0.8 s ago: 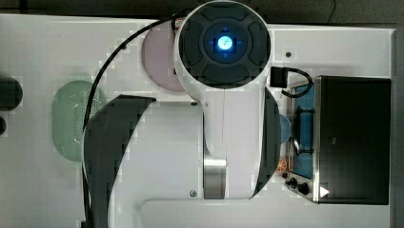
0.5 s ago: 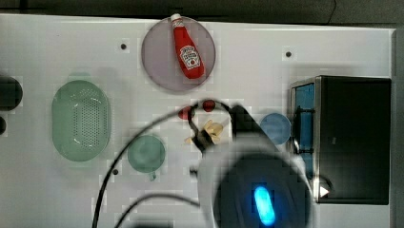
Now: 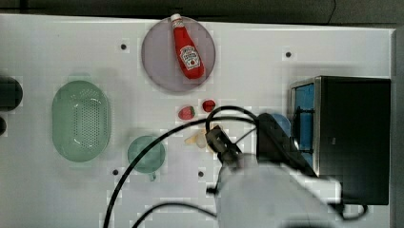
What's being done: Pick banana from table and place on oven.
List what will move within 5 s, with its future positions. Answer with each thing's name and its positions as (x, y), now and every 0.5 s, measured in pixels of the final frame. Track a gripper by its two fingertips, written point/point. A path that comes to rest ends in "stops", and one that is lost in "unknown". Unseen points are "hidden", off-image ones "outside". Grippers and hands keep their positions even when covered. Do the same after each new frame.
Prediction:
yellow peeled toy banana: (206, 135) (206, 135) (206, 135) (206, 135) (206, 135) hidden hidden (237, 111) (274, 124) (330, 145) hidden
gripper: (251, 181)/(222, 141) (232, 147)/(212, 119) (223, 144)/(205, 121) (217, 146)/(199, 126) (209, 140)/(196, 127) (206, 140)/(200, 133) (211, 145)/(204, 137) (226, 129)/(217, 117) (310, 117)/(300, 104) (355, 142)/(345, 134) (378, 155)/(358, 139)

